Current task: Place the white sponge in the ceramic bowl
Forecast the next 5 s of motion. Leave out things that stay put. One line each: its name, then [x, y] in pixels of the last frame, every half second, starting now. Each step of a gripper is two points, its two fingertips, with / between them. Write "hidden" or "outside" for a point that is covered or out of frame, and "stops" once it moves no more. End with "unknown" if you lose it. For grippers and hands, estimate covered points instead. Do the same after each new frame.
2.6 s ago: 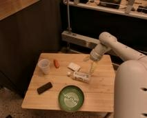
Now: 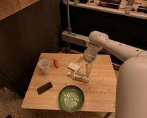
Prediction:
robot's right gripper: [85, 74]/[77, 63] [84, 75]/[75, 63] [83, 75]/[74, 64] [82, 68]/[75, 56] [81, 63]/[73, 50] [81, 62]/[72, 50] [80, 62]/[71, 52] [79, 65]/[69, 56] [78, 66]/[69, 58] [77, 67]/[68, 58] [78, 70]/[69, 62]

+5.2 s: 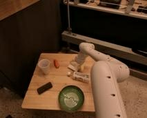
white sponge: [74, 67] [75, 68] [74, 68] [73, 68] [72, 68] [72, 68] [73, 71] [73, 76] [73, 82] [72, 88] [71, 93]
robot's right gripper: [79, 72]/[70, 63] [77, 70]/[71, 65] [77, 70]/[71, 65] [75, 69]/[71, 65] [75, 69]/[70, 65] [75, 69]/[71, 66] [75, 71]/[73, 70] [75, 76]/[73, 75] [74, 82]/[71, 80] [75, 90]/[68, 86] [77, 96]/[66, 90]

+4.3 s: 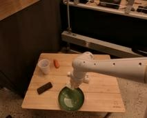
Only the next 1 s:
white sponge: [72, 86] [71, 91] [70, 94]
robot's right gripper: [75, 88]/[69, 84] [76, 94]/[67, 89] [77, 96]/[65, 90]

